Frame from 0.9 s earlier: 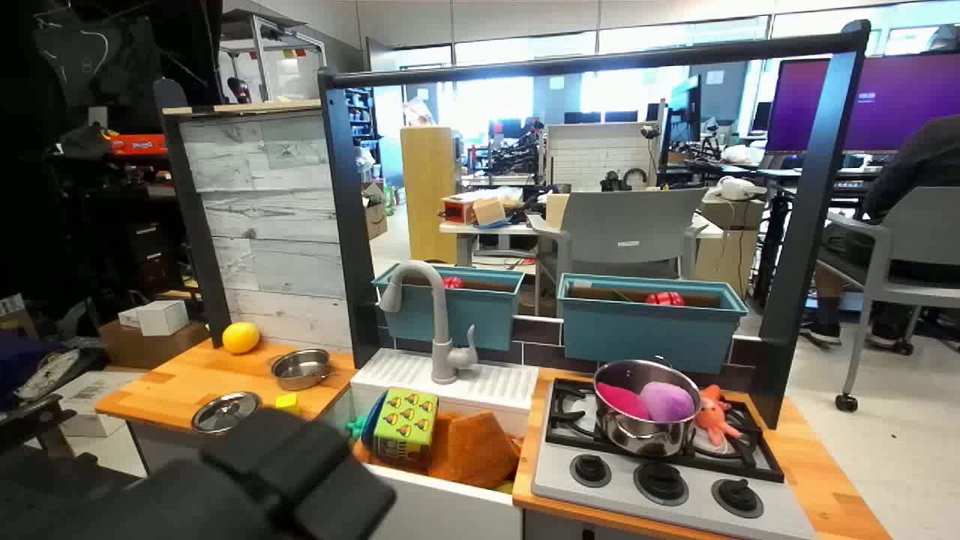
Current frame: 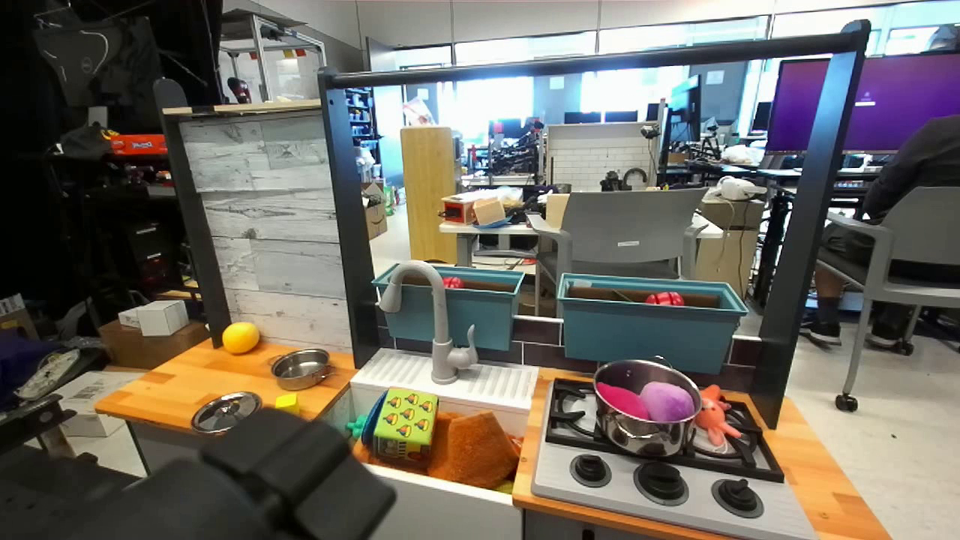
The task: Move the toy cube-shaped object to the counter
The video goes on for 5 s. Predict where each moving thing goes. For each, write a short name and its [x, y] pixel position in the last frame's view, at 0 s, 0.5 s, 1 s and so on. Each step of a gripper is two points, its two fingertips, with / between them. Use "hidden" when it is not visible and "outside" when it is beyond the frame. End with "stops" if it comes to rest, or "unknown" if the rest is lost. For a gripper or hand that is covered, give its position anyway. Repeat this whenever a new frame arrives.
black robot gripper: outside outside outside outside outside outside [223, 181]/[319, 206] [275, 265]/[350, 289] [326, 347]/[386, 373] [357, 391]/[406, 415] [372, 405]/[404, 421]

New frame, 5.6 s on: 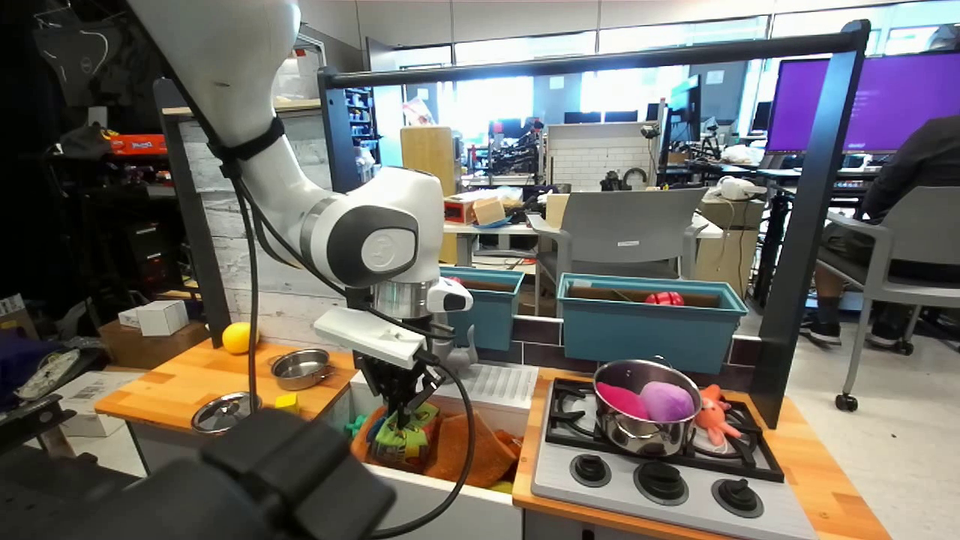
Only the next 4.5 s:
colorful soft toy cube: [403, 436] [374, 397] [345, 358] [307, 336] [254, 348] [217, 350] [202, 337] [197, 333] [188, 347] [180, 360]
black robot gripper: [390, 423]/[402, 428] [362, 384]/[374, 388] [335, 345]/[346, 348] [298, 322]/[309, 323] [245, 328]/[257, 329] [209, 331]/[221, 330] [197, 320]/[209, 318] [198, 311]/[218, 303] [197, 307]/[238, 291] [197, 305]/[257, 279]

